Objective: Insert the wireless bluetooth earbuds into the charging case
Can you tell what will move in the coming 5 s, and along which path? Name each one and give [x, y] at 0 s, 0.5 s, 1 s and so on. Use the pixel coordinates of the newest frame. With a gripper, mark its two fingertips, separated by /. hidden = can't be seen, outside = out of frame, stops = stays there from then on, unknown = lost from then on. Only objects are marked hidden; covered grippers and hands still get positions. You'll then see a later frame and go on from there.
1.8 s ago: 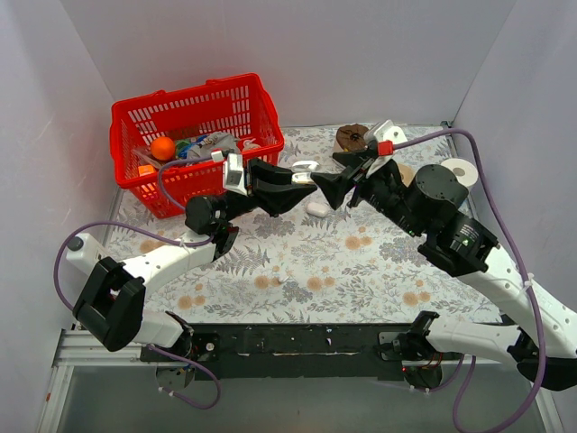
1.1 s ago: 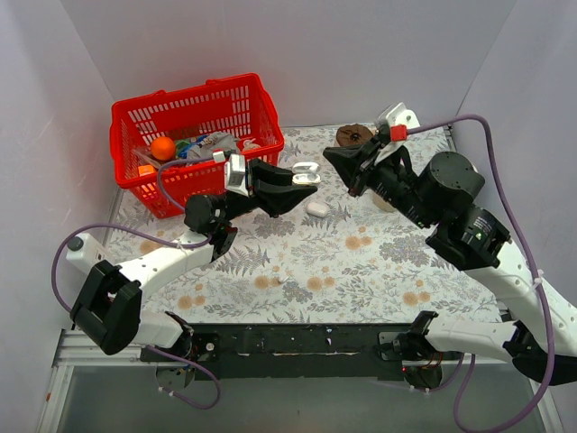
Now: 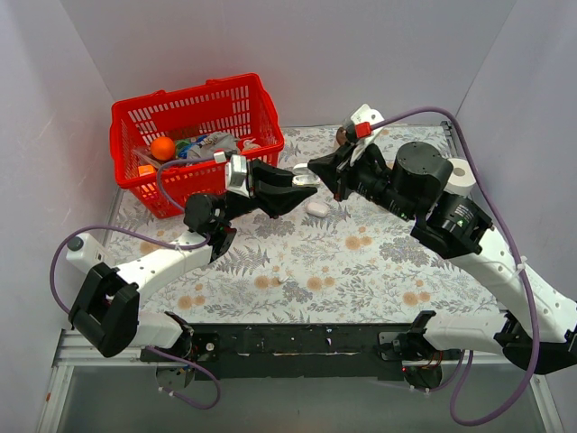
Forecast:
robot's right gripper: [309, 162]/[309, 162] [311, 163]/[317, 157] [308, 168]/[317, 160] [307, 169]/[317, 161] [304, 173]/[320, 160] [315, 163]/[332, 151] [325, 155]/[326, 154] [319, 161]/[319, 161] [317, 167]/[317, 167] [318, 169]/[318, 169] [311, 168]/[326, 156]

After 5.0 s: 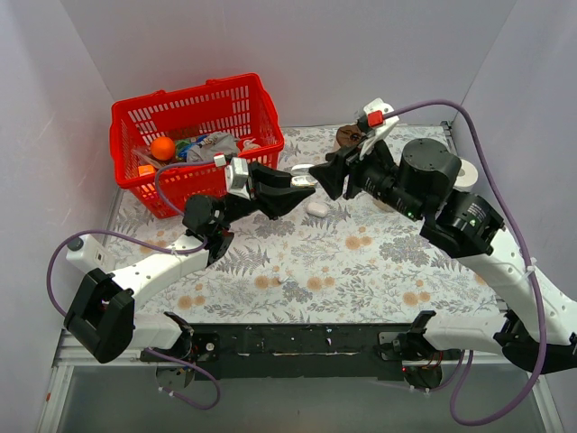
robot's right gripper: [310, 167]/[326, 156] [311, 167]/[317, 163] [306, 170]/[322, 159] [332, 156]/[334, 155] [319, 162]/[320, 162] [314, 168]/[315, 168] [316, 168]/[316, 168] [319, 170]/[320, 170] [315, 173]/[316, 172] [324, 168]/[342, 159] [322, 170]/[339, 161]

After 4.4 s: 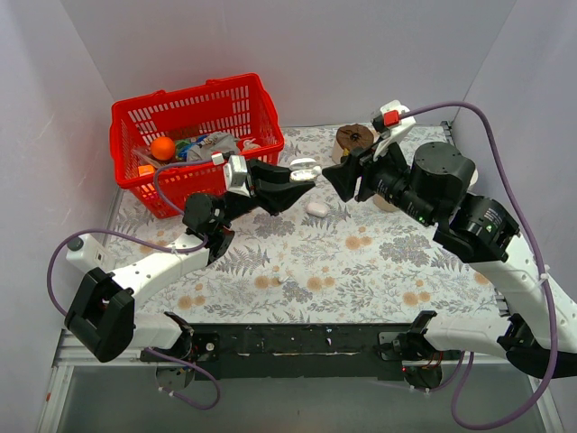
white charging case with open lid: [304, 170] [303, 171] [301, 170] [300, 168] [294, 162] [302, 171] [304, 175] stops
white earbud: [316, 170] [314, 171] [313, 170] [312, 168] [306, 163] [312, 174] [313, 178] stops
robot's left gripper: [311, 173]/[314, 182] [311, 174]/[313, 183] [310, 173]/[312, 182] [309, 171]/[311, 180] [304, 167]/[306, 174] [308, 179]/[307, 185] [310, 185]/[308, 189] stops
robot's right gripper: [323, 169]/[341, 159] [323, 170]/[340, 160] [320, 171]/[336, 162] [312, 176]/[328, 166] [316, 185]/[331, 172] [323, 181]/[337, 168] [321, 182]/[336, 168] [317, 186]/[333, 172] stops

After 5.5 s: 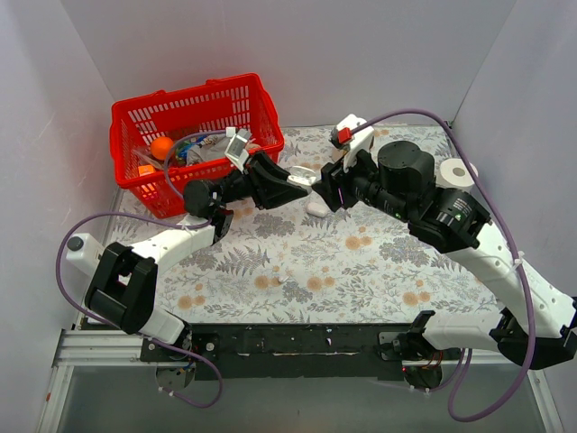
white charging case with open lid: [302, 178] [300, 177] [297, 176] [296, 177] [297, 175] [299, 177] [267, 190] [243, 215] [239, 225] stops
white earbud: [312, 181] [310, 181] [306, 180] [306, 180] [305, 179] hidden [264, 198] [251, 218] [246, 229] stops
robot's left gripper: [309, 186]/[307, 192] [310, 187]/[308, 193] [305, 182]/[305, 190] [305, 182]/[305, 190] [306, 181]/[305, 189] [308, 183]/[308, 191] [276, 192]/[279, 201] [250, 216]/[254, 226] [247, 225]/[251, 234] stops
robot's right gripper: [313, 184]/[329, 170] [308, 180]/[324, 166] [313, 178]/[327, 167] [313, 181]/[327, 169] [310, 181]/[324, 169] [303, 182]/[318, 168] [316, 211]/[331, 199] [299, 263]/[301, 261] [290, 292]/[290, 292] [278, 277]/[278, 277] [284, 256]/[285, 256]

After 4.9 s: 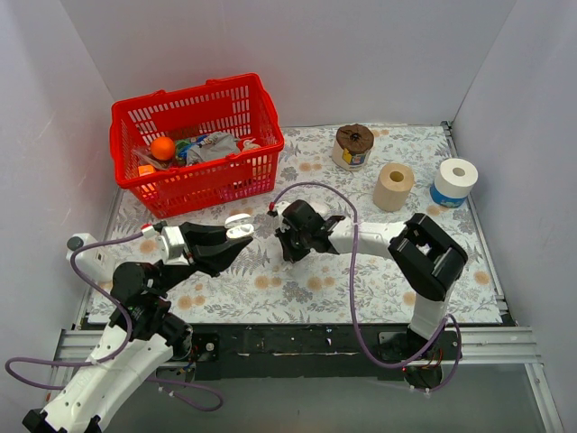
white charging case with open lid: [239, 226] [240, 226] [240, 227] [239, 230] [239, 230] [236, 232] [232, 234] [230, 237] stops
white earbud: [246, 230] [247, 229] [248, 231] [246, 234] [246, 234] [243, 235] [240, 238] [237, 241] stops
robot's left gripper: [247, 226]/[251, 235] [248, 226]/[252, 234] [248, 228]/[252, 236] [247, 230]/[251, 239] [247, 230]/[251, 239] [246, 231]/[251, 240] [241, 234]/[245, 243] [238, 237]/[243, 246] stops
robot's right gripper: [284, 257]/[284, 257] [289, 252]/[289, 252] [295, 273]/[295, 273] [291, 267]/[291, 267] [292, 260]/[298, 256] [268, 256]/[286, 250] [280, 261]/[296, 259] [282, 261]/[293, 260] [280, 263]/[291, 262] [283, 264]/[288, 264] [286, 265]/[290, 265]

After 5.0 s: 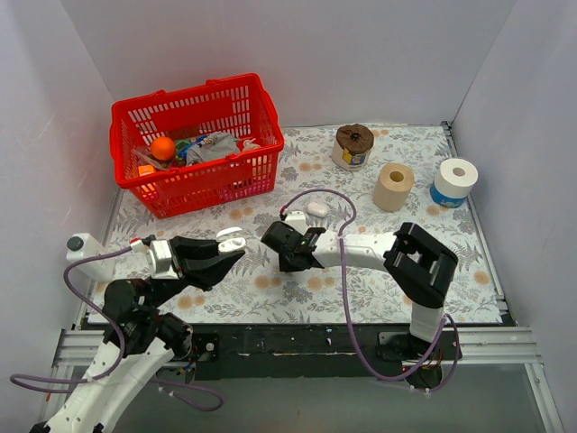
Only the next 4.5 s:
white charging case with open lid: [231, 239] [241, 228] [268, 195] [295, 172] [306, 177] stops
white earbud: [238, 243] [248, 231] [274, 199] [302, 176] [312, 181] hidden hidden hidden hidden hidden
white earbud: hidden hidden hidden [323, 163] [312, 164] [307, 167] [303, 169] [302, 171] stops
robot's left gripper: [239, 239]/[244, 248] [246, 231]/[251, 240] [277, 196]/[281, 203] [303, 173]/[306, 181] [314, 181]/[316, 190] [314, 176]/[317, 184] stops
robot's right gripper: [286, 265]/[290, 265] [302, 224]/[306, 223] [325, 167]/[330, 166] [322, 162]/[326, 159] [307, 164]/[312, 160] [305, 167]/[309, 164] stops

